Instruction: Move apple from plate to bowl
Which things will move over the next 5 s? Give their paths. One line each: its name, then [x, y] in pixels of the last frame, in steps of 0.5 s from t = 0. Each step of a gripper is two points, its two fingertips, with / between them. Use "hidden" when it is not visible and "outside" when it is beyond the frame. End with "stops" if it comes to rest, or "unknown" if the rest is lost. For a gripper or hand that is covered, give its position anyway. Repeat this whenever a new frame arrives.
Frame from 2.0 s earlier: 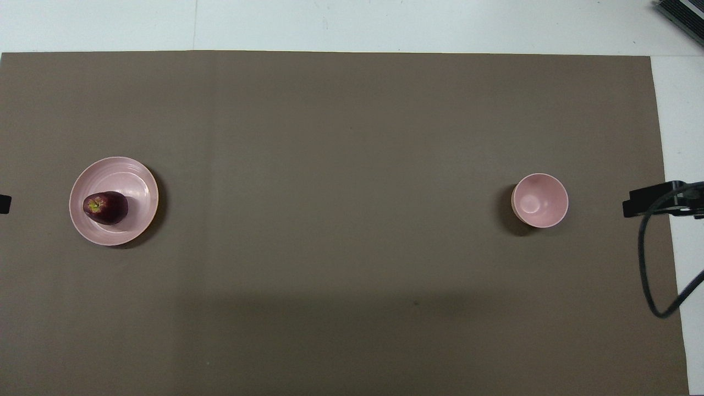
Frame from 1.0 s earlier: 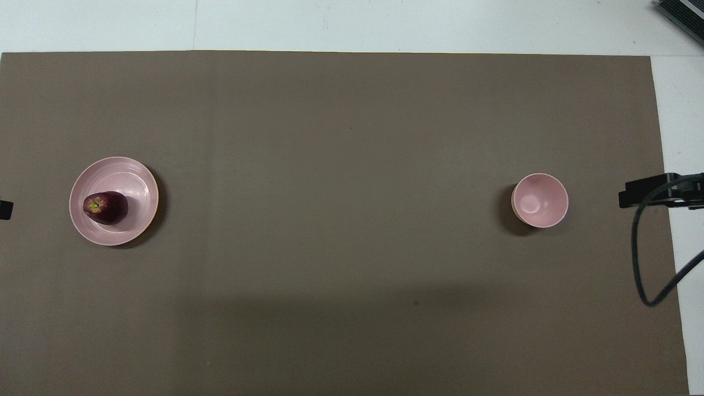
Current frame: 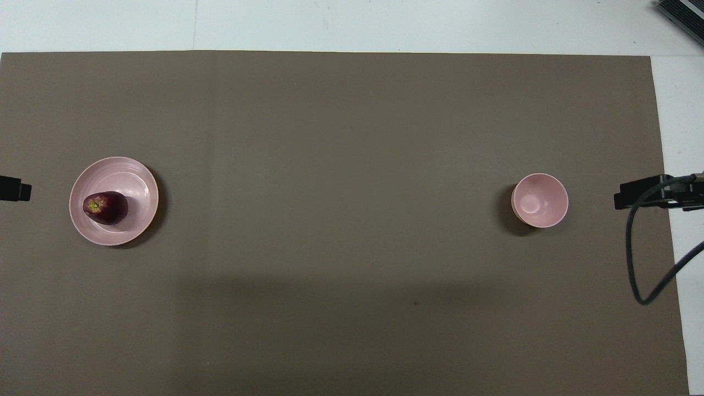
dark red apple: [106, 207] [106, 207] [106, 207] [106, 207] [107, 206] [106, 203] [117, 192] [187, 183] [241, 187] [322, 194] [347, 189]
robot's left gripper: [51, 183]/outside [90, 179]/[38, 176] [114, 192]/[71, 191] [123, 204]/[83, 202] [117, 203]/[89, 202] [116, 200]/[88, 199] [113, 189]/[83, 187] [211, 179]/[185, 180] [282, 183]/[259, 187] [329, 186]/[308, 193] [351, 178]/[331, 187]
robot's right gripper: [681, 202]/[618, 200] [677, 200]/[615, 198] [675, 199]/[614, 197] [674, 200]/[613, 197] [674, 200]/[612, 198] [674, 200]/[612, 198] [674, 200]/[612, 198] [675, 202]/[614, 199] [670, 204]/[610, 201] [604, 211]/[558, 201] [524, 223]/[492, 194]

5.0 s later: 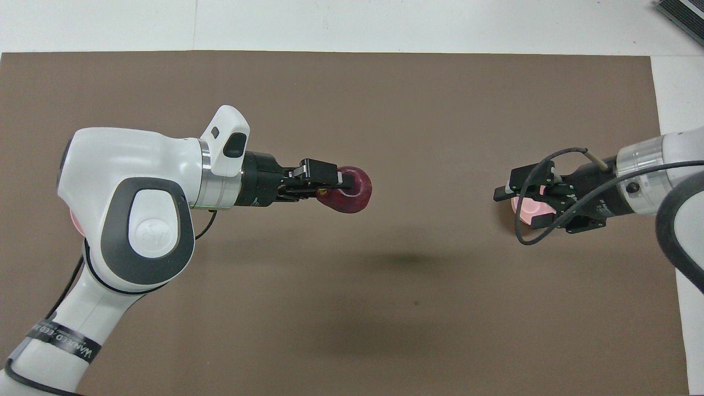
dark red apple: [345, 189] [362, 188] [361, 188] [361, 187] [359, 181] [359, 181] [357, 181] [354, 184] [354, 184] [358, 190] [391, 201]
robot's left gripper: [349, 179]/[329, 188] [365, 178]/[344, 187] [364, 178]/[343, 187] [364, 178]/[343, 187] [362, 172]/[341, 182] [362, 172]/[341, 181] [360, 171]/[340, 180] [367, 170]/[335, 184] [355, 176]/[318, 179] [349, 174]/[312, 177] [328, 174]/[288, 174]
robot's right gripper: [529, 223]/[495, 196] [471, 212]/[456, 164] [429, 200]/[427, 147] [397, 193]/[400, 138] [371, 204]/[374, 151] [358, 203]/[360, 159] [355, 201]/[358, 160] [353, 204]/[355, 162] [351, 206]/[353, 165] [358, 210]/[358, 170] [395, 218]/[387, 183]

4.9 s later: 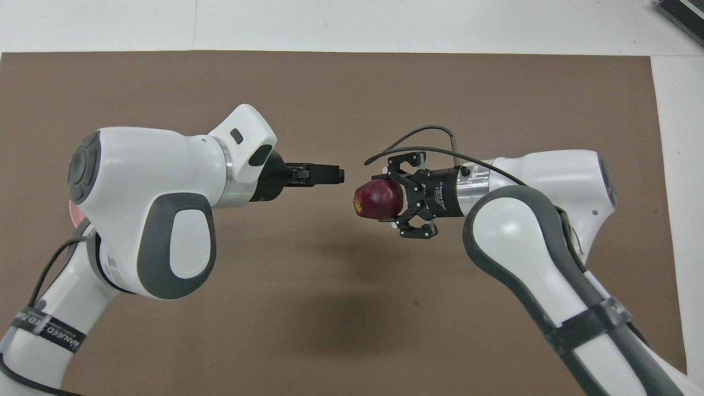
dark red apple: [378, 199] [430, 205] [511, 209] [537, 207] [548, 204] [542, 202] stops
robot's left gripper: [340, 175]/[301, 176] [269, 175]/[226, 168] [212, 174]/[167, 173] [135, 143]/[78, 144] [59, 161]/outside [25, 188]/outside [18, 192]/outside outside outside outside [20, 211]/outside
robot's right gripper: [383, 217]/[377, 180] [441, 219]/[424, 189] [532, 214]/[505, 196] [562, 209]/[535, 195] [558, 205]/[531, 191] [552, 208]/[526, 195] [567, 201]/[532, 184] [649, 203]/[598, 188] outside/[642, 237] outside/[677, 231] outside/[668, 231]

